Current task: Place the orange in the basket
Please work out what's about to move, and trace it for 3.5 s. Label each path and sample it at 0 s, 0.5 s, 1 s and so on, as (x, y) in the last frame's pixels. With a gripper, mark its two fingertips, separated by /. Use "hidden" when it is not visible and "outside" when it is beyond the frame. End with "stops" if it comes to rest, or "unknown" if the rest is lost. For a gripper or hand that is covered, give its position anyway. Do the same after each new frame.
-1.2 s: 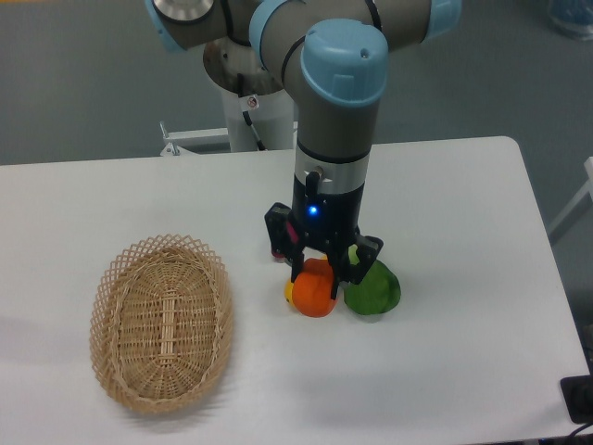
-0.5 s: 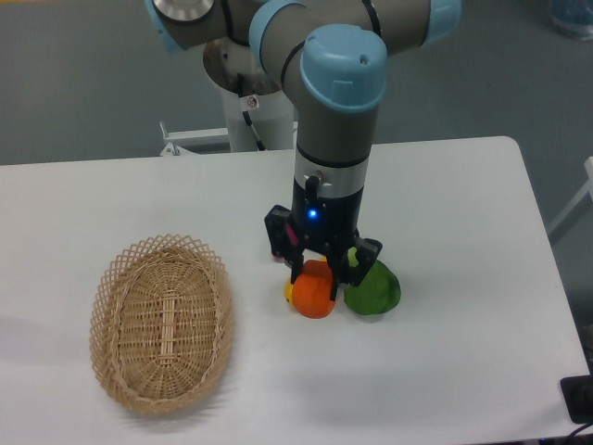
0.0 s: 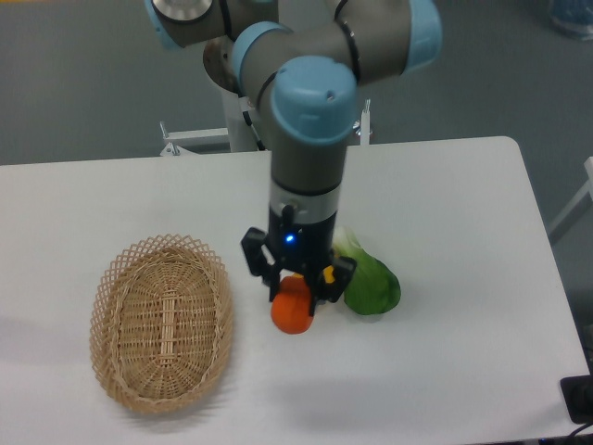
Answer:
orange: (293, 306) (196, 336) (179, 337) (168, 339) (164, 340) stops
gripper: (310, 309)/(281, 299) (214, 337)/(186, 328) (174, 342)/(150, 333) (180, 344)/(157, 334) (177, 344)/(151, 333) (184, 348)/(137, 328) (188, 339)/(141, 317) (210, 332)/(161, 308)

